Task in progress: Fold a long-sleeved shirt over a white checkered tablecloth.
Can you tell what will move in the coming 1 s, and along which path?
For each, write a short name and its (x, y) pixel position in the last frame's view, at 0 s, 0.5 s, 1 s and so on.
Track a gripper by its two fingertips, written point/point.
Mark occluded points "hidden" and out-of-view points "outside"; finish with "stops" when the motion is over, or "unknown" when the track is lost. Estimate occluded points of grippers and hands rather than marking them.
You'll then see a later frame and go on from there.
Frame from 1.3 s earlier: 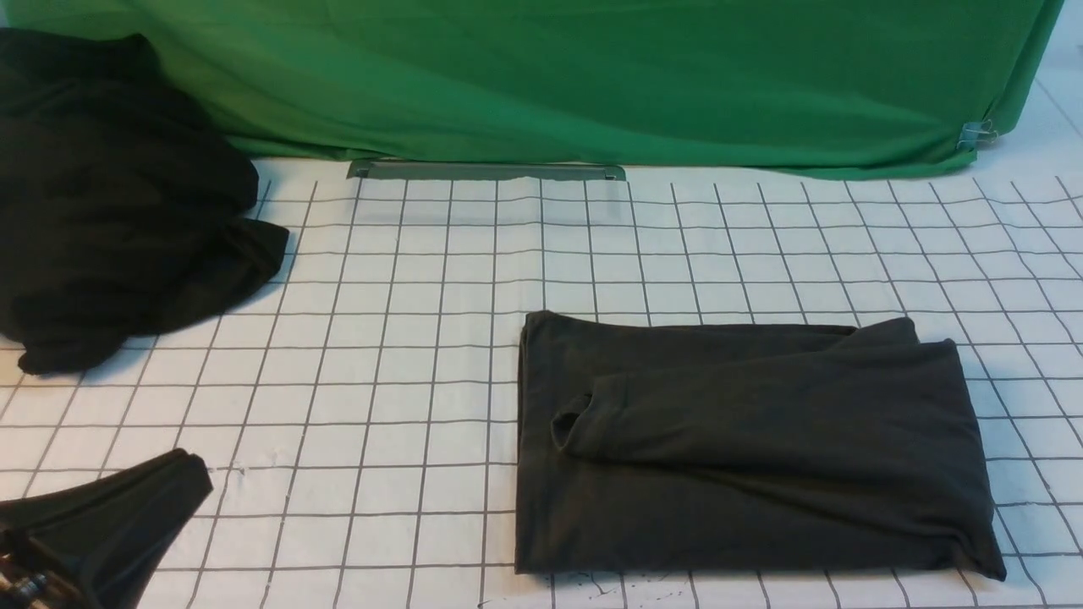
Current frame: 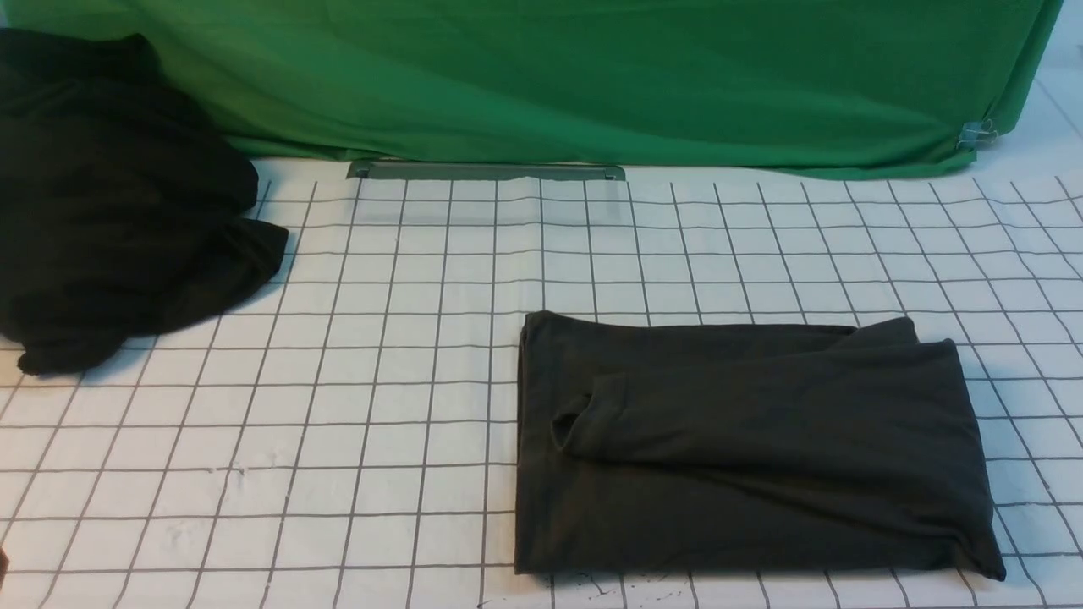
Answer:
robot's left gripper: outside (7, 557)/(9, 557) (12, 557)/(14, 557)

